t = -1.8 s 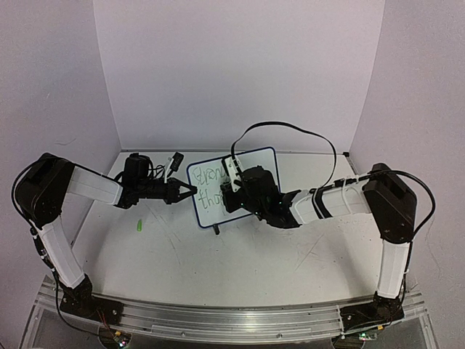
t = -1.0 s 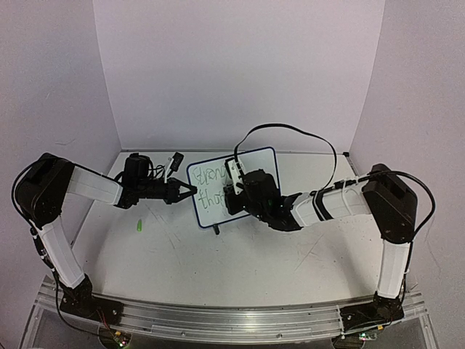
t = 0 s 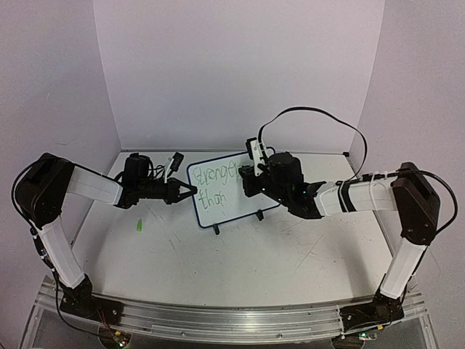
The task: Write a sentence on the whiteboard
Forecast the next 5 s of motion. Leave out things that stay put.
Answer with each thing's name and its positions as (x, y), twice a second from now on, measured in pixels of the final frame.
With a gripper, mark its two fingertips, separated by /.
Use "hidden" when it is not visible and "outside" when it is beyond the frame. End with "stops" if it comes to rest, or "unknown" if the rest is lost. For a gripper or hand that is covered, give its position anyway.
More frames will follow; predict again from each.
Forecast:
green marker: (243, 172) (233, 182) (235, 177) (234, 173) (232, 176) (234, 185) (235, 189) (234, 185) (236, 186) (238, 188) (236, 190)
right gripper: (239, 172)/(243, 169) (230, 182)/(233, 179) (232, 177)/(235, 174) (231, 174)/(234, 171) (230, 176)/(233, 173) (231, 185)/(235, 182) (231, 189)/(235, 186) (231, 185)/(235, 182) (233, 186)/(237, 183) (235, 188)/(238, 185) (233, 190)/(236, 187)

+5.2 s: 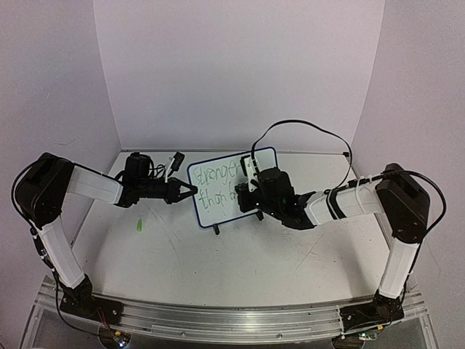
green marker: (238, 188) (245, 182) (242, 184) (243, 183) (243, 182) (243, 183) (241, 183) (239, 183) (241, 182) (245, 181) (248, 180)
right gripper: (235, 188)/(239, 185) (241, 182)/(245, 179) (239, 184)/(243, 181) (240, 183)/(244, 180) (240, 182)/(244, 180) (240, 183)/(244, 180) (238, 183)/(242, 180) (236, 183)/(239, 180) (238, 182)/(242, 179) (242, 181)/(245, 178) (245, 180)/(249, 177)

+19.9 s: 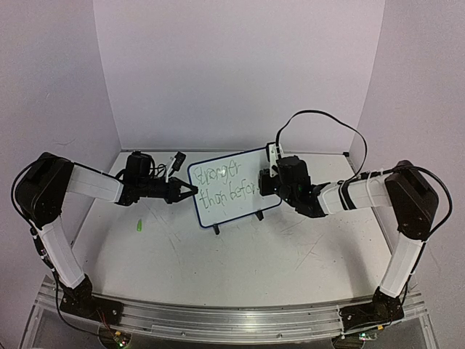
green marker: (262, 173) (261, 177) (260, 179) (261, 181) (262, 182) (265, 182) (274, 180) (271, 181) (275, 177) (277, 176) (273, 178)
right gripper: (259, 173)/(263, 170) (259, 177)/(262, 174) (258, 178)/(262, 176) (259, 181)/(262, 178) (260, 182)/(263, 179) (263, 181)/(267, 178) (271, 179)/(275, 176) (269, 181)/(272, 178) (272, 177)/(276, 174) (274, 176)/(277, 173) (270, 177)/(274, 175)

